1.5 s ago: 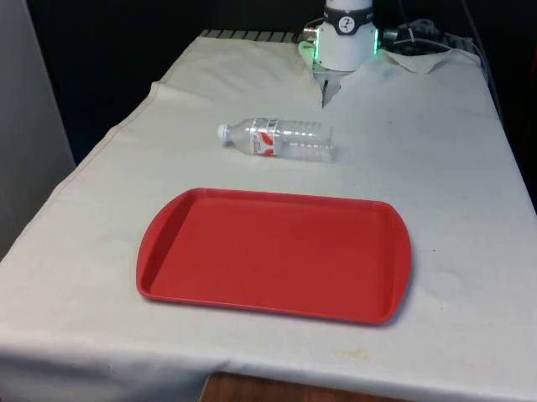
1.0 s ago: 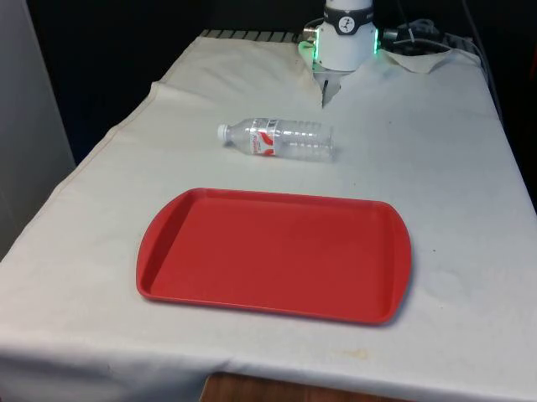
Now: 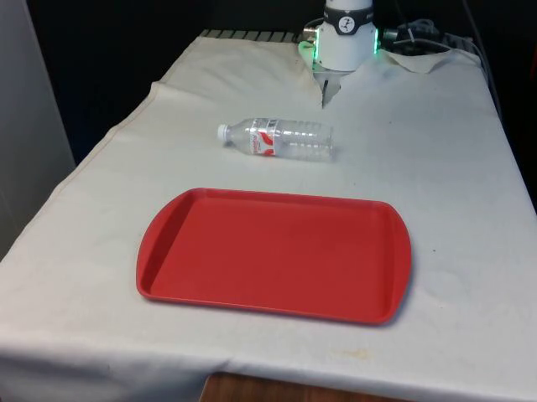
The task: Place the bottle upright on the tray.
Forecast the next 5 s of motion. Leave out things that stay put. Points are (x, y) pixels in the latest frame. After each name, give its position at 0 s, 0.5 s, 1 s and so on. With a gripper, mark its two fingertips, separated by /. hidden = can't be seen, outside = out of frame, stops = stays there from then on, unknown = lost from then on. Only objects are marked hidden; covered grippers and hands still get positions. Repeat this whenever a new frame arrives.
black two-finger gripper: outside outside outside (299, 16)/(358, 17) (297, 29)/(355, 30) (294, 41)/(350, 42) (288, 49)/(343, 51) (283, 56)/(336, 59) (277, 63)/(329, 67) (270, 69)/(320, 75) (265, 74)/(313, 82)

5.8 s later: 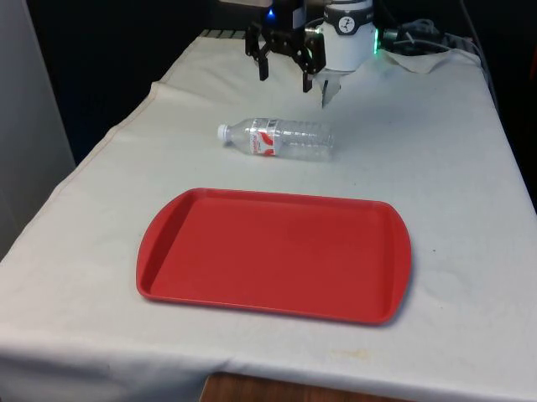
black two-finger gripper: (263, 79)/(307, 90) (263, 78)/(304, 91) (263, 77)/(301, 92) (264, 77)/(299, 93) (265, 76)/(297, 94) (267, 75)/(295, 95) (269, 75)/(294, 96) (271, 75)/(291, 97) (273, 75)/(289, 98) (275, 76)/(286, 100) (277, 79)/(284, 103)

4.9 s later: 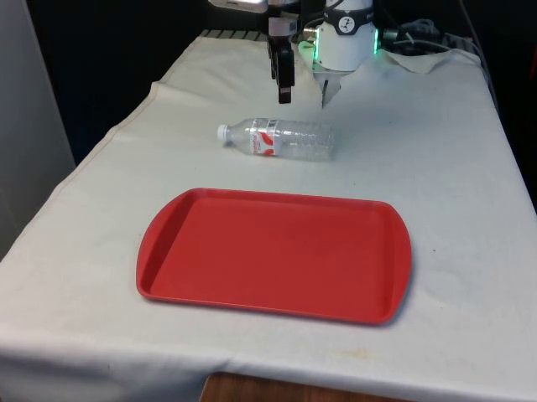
black two-finger gripper: (277, 78)/(284, 102) (278, 81)/(281, 106) (279, 85)/(278, 110) (279, 90)/(275, 115) (280, 96)/(274, 120) (282, 102)/(273, 126) (280, 102)/(268, 126) (276, 100)/(262, 124) (270, 96)/(257, 120) stops

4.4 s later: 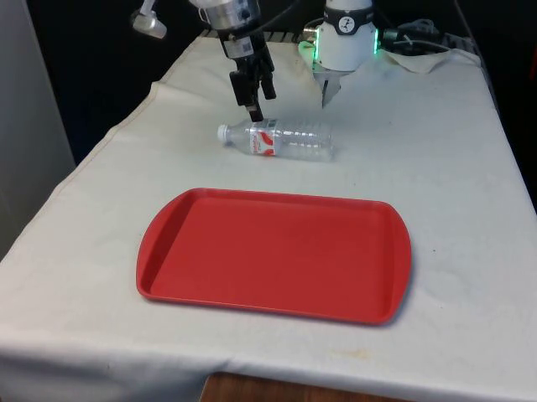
black two-finger gripper: (270, 97)/(258, 121) (270, 100)/(258, 123) (269, 102)/(257, 125) (267, 105)/(256, 127) (267, 109)/(255, 131) (268, 114)/(256, 136) (268, 118)/(255, 141) stops

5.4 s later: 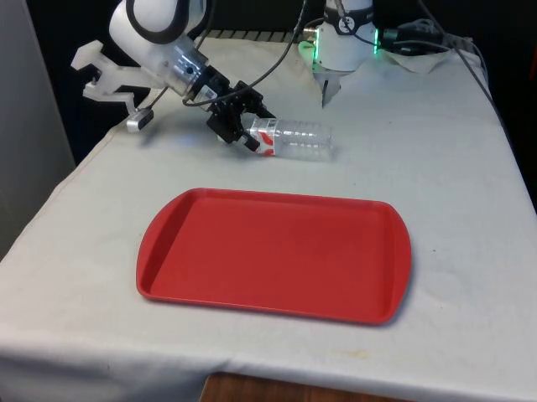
clear plastic bottle with red label: (278, 139) (278, 138) (280, 133) (279, 124) (278, 115) (278, 105) (279, 95) (281, 91) (282, 89) (283, 88) (284, 85)
black two-finger gripper: (271, 121)/(256, 147) (272, 122)/(259, 148) (272, 121)/(266, 142) (271, 112)/(265, 133) (270, 103)/(264, 124) (270, 94)/(264, 114) (270, 84)/(264, 105) (271, 79)/(266, 101) (273, 77)/(266, 99) (274, 76)/(267, 97) (276, 73)/(268, 94)

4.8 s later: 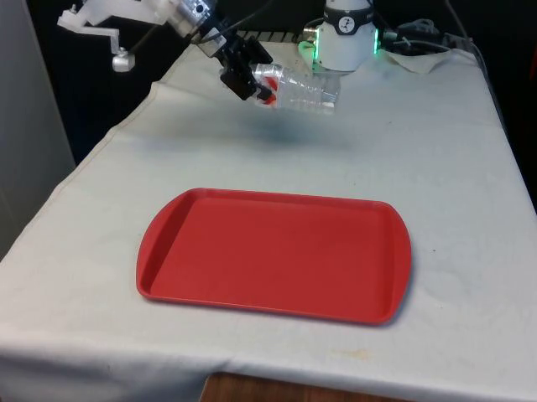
clear plastic bottle with red label: (284, 86) (285, 84) (287, 81) (289, 77) (291, 74) (292, 67) (293, 60) (294, 53) (289, 42) (287, 36) (287, 35)
black two-finger gripper: (275, 75)/(268, 95) (276, 71)/(268, 93) (278, 68)/(269, 90) (279, 64)/(270, 86) (281, 60)/(272, 82) (281, 53)/(273, 75) (282, 46)/(274, 67) (282, 39)/(275, 59) (278, 26)/(272, 47) (275, 18)/(268, 39) (274, 17)/(268, 38)

